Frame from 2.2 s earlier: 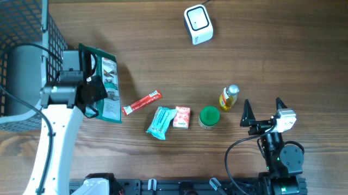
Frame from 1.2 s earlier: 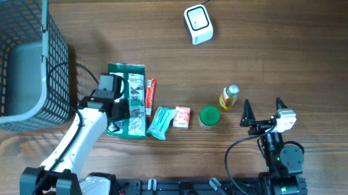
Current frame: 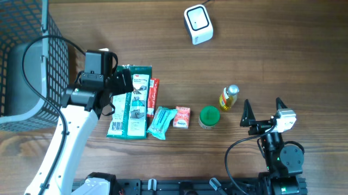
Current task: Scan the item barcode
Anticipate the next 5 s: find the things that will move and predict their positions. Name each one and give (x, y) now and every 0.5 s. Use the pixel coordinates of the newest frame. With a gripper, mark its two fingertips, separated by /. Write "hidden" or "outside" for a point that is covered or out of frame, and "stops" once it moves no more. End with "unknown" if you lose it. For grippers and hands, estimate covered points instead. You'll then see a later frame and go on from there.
robot's left gripper: (99, 85)/(127, 80) (100, 92)/(127, 84) (79, 96)/(105, 83) stops
robot's right gripper: (247, 100)/(276, 99) (247, 100)/(276, 99) (247, 100)/(276, 99) (247, 100)/(276, 99) (247, 100)/(276, 99) (247, 100)/(275, 99) (242, 107)/(269, 104) (263, 97)/(298, 98) (242, 90)/(266, 90) (224, 94)/(246, 92) (221, 96)/(244, 93)

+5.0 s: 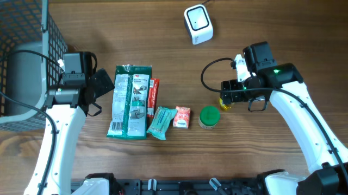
yellow bottle with silver cap: (229, 97) (229, 97) (229, 97) (230, 96) (230, 88) (212, 88) (213, 88) (247, 92) hidden hidden hidden
robot's right gripper: (221, 96)/(244, 93) (220, 95)/(245, 93) (222, 97)/(237, 95) (223, 94)/(235, 92) (232, 79)/(240, 80) (224, 79)/(225, 80) (224, 80)/(226, 81) (247, 84)/(257, 86) (241, 35)/(254, 34) (199, 7)/(209, 1) (193, 13)/(200, 6)

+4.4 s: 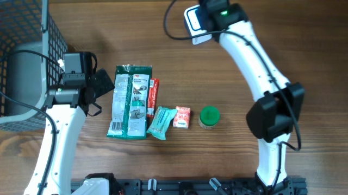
yellow bottle with silver cap: hidden hidden hidden (221, 15) (286, 62) (289, 83) stops
robot's right gripper: (207, 10)/(218, 5) (192, 12)/(200, 5) (193, 14)/(201, 8) (208, 17)/(218, 10) (282, 51)/(295, 55) (288, 69)/(299, 74) (282, 68)/(306, 77) (289, 63)/(311, 72) (255, 67)/(277, 71) (200, 104)/(224, 105) (203, 112)/(219, 113)

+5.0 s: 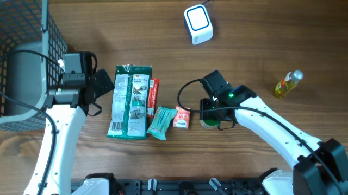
robot's right gripper: (203, 112)/(219, 113) (200, 110)/(218, 104) (197, 109)/(222, 102) (197, 108)/(222, 105) (199, 111)/(221, 113) (200, 111)/(218, 113) (200, 111)/(223, 112) (199, 106)/(221, 106) stops

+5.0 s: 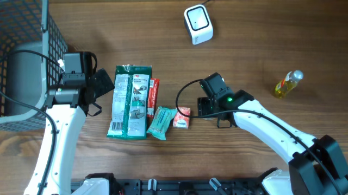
small jar with green lid: (209, 110) (209, 110) (209, 110) (209, 110) (209, 110) (209, 110) (210, 110) (213, 110) (215, 110) (217, 107) (218, 82)
robot's right gripper: (201, 108)/(218, 106) (201, 109)/(219, 107) (201, 109)/(219, 107) (201, 108)/(218, 107) (201, 108)/(219, 107) (201, 109)/(220, 108) (199, 109)/(220, 106) (205, 109)/(224, 106) (207, 111)/(223, 109) (209, 113)/(226, 110) (210, 77)/(230, 73)

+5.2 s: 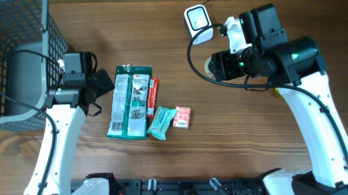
small jar with green lid: (217, 66) (193, 30) (188, 3) hidden hidden (257, 100) (256, 104) (256, 107) stops
robot's right gripper: (210, 66)/(230, 61) (185, 31)/(202, 25) (185, 4)/(200, 2) outside (202, 13)/(219, 10) (249, 75)/(269, 77) (247, 105)/(265, 108) stops

